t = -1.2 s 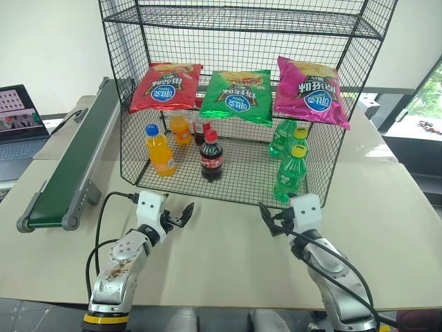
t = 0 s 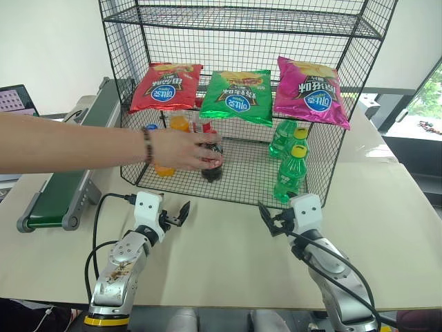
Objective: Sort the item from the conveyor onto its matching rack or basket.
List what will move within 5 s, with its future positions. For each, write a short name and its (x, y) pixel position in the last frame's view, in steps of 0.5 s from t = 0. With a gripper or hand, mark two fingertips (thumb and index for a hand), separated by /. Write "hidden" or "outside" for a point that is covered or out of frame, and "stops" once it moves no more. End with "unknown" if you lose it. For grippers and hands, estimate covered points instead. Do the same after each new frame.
cola bottle with red cap: (211, 157) (187, 149) (102, 76) (83, 70) (83, 84) (81, 97) (68, 115) (51, 139) (32, 168) (33, 187) (117, 178)
left gripper: (163, 194)/(190, 201) (163, 193)/(190, 200) (163, 192)/(190, 200) (131, 188)/(162, 192) (90, 182)/(127, 183) (26, 180)/(67, 174) (0, 180)/(40, 171) (0, 178)/(40, 169) (3, 178)/(39, 168) (17, 178)/(51, 170) (106, 167)/(138, 166)
right gripper: (258, 201)/(287, 193) (258, 201)/(287, 193) (258, 201)/(287, 193) (248, 197)/(274, 182) (235, 192)/(257, 169) (203, 192)/(215, 156) (181, 192)/(186, 149) (178, 190)/(183, 146) (178, 193)/(182, 147) (186, 196)/(194, 154) (211, 191)/(229, 161)
human hand: (206, 141)/(221, 138) (179, 140)/(194, 139) (90, 68)/(105, 65) outside outside outside outside outside outside outside outside

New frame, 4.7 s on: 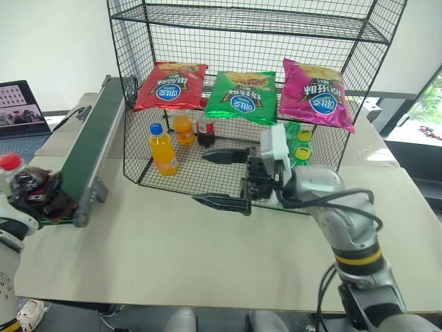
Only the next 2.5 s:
cola bottle with red cap: (39, 192) (169, 169) (183, 166) (197, 162) (203, 161) (204, 161)
left gripper: (25, 178)/(59, 172) (160, 159)/(191, 163) (172, 158)/(202, 163) (185, 157)/(213, 163) (165, 180)/(193, 186) (148, 197)/(176, 203)
right gripper: (192, 197)/(202, 157) (224, 187)/(247, 163) (226, 182)/(251, 162) (228, 177)/(255, 160) (237, 192)/(264, 178) (243, 204)/(269, 192)

